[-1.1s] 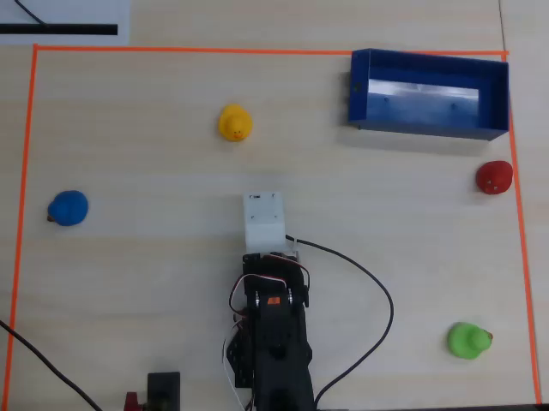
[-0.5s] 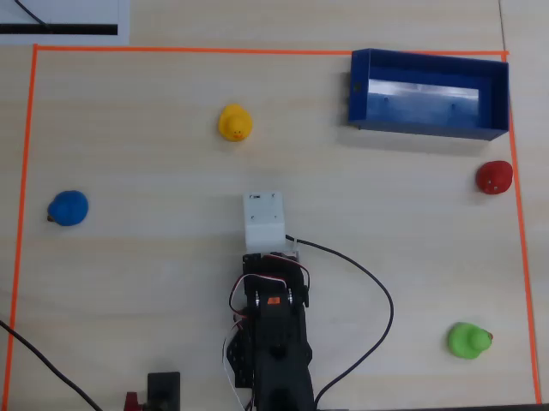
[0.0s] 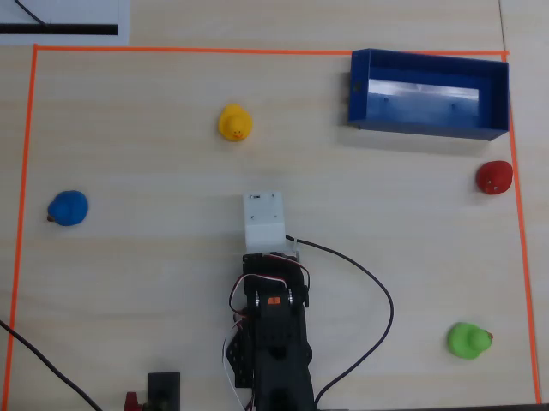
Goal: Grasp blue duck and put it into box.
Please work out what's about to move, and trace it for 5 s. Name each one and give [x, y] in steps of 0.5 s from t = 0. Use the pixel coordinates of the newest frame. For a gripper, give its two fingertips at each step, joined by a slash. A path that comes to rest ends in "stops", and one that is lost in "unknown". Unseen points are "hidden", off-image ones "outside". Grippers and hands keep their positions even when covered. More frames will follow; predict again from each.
blue rubber duck: [68, 208] [68, 208] [68, 208] [68, 208] [68, 208] hidden hidden hidden [97, 199] hidden hidden
black robot gripper: [265, 262]/[275, 261] [265, 262]/[275, 261] [261, 263]/[271, 262] [197, 261]/[210, 253] [103, 249]/[121, 231] [82, 235]/[103, 215] [62, 221]/[86, 199] [72, 215]/[96, 194] [81, 208]/[105, 189] [196, 166]/[220, 159] [336, 114]/[362, 123]

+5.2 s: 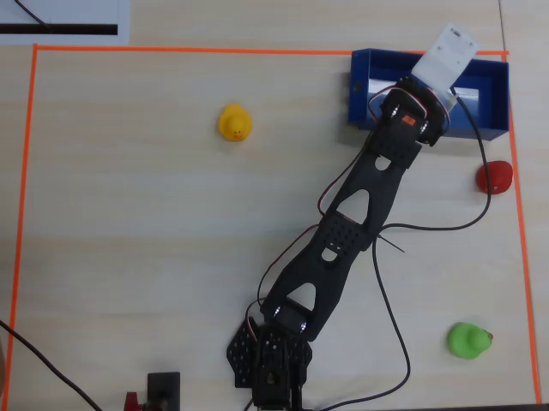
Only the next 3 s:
black robot gripper: [392, 93]/[419, 108] [380, 87]/[415, 106] [348, 96]/[378, 110] [293, 171]/[305, 173] [264, 258]/[274, 257] stops

